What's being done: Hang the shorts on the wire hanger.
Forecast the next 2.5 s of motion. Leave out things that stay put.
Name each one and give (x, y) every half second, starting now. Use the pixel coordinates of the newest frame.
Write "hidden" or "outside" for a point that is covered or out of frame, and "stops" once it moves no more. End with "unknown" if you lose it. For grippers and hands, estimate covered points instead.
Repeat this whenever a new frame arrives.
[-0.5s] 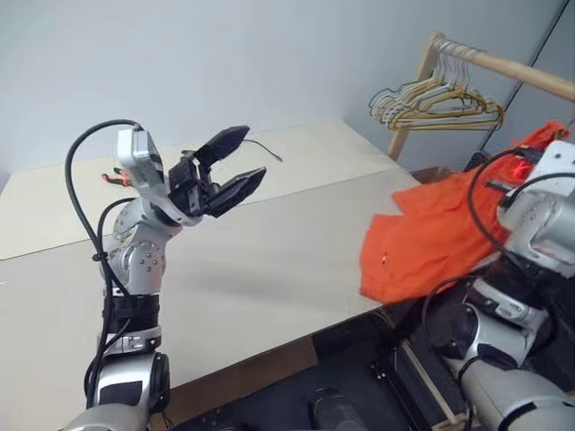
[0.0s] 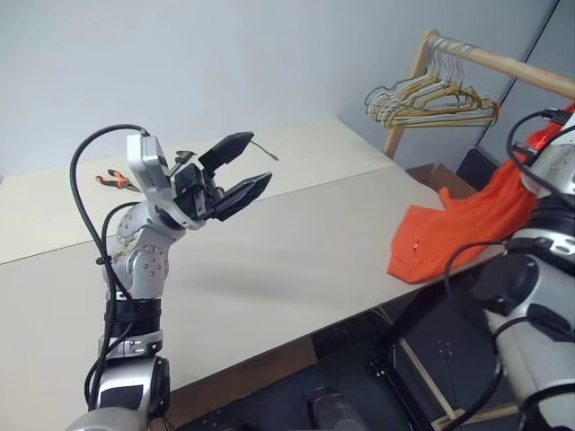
orange shorts: (478, 213) (482, 220) (483, 227) (481, 232) (479, 239) (478, 242)

